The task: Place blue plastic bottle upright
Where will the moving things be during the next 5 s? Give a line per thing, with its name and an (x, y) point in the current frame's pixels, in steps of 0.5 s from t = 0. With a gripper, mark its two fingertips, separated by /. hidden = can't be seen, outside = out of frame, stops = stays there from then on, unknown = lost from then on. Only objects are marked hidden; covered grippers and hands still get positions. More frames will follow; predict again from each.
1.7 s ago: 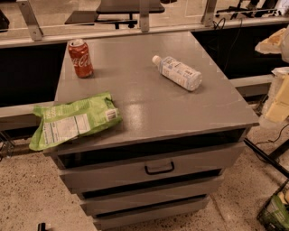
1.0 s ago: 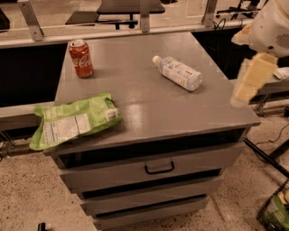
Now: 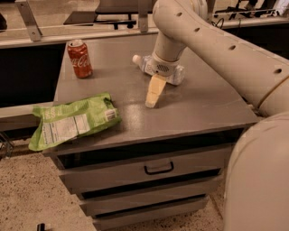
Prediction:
clear plastic bottle with blue and white label: (160, 70) (160, 70) (160, 70) (158, 78) (156, 85) (156, 85) (156, 85) (156, 85) (155, 85) (155, 79) (155, 74)
robot gripper with yellow fingers: (150, 105)/(158, 59) (151, 104)/(160, 58) (152, 103)/(161, 56) (154, 100)/(163, 53) (154, 97)/(164, 49) (150, 97)/(159, 49) (144, 99)/(151, 58) (139, 101)/(144, 69) (138, 97)/(141, 78) (138, 93)/(140, 72) (137, 89)/(139, 66)

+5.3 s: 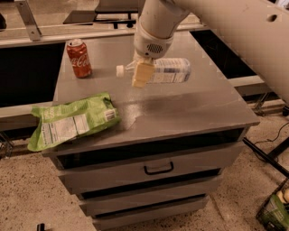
clear plastic bottle with blue and white label: (155, 70) (160, 70) (170, 66) (173, 63) (175, 63) (174, 63) (172, 62) (169, 60) (171, 64) (175, 70) (179, 77)
robot gripper with yellow fingers: (136, 86)/(139, 63) (141, 82)/(143, 60) (149, 75)/(153, 53) (153, 69)/(156, 48) (156, 66)/(161, 45) (155, 65)/(161, 44) (154, 61)/(161, 42) (154, 55)/(161, 39) (159, 56)/(166, 41) (164, 61)/(172, 47) (170, 69)/(179, 55)

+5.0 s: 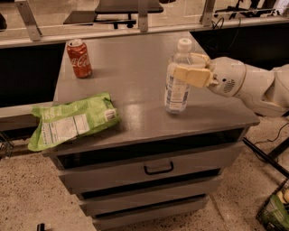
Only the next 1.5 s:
robot gripper with yellow fingers: (170, 69)/(179, 55) (171, 73)/(180, 56) (172, 76)/(181, 60) (173, 86)/(181, 56)

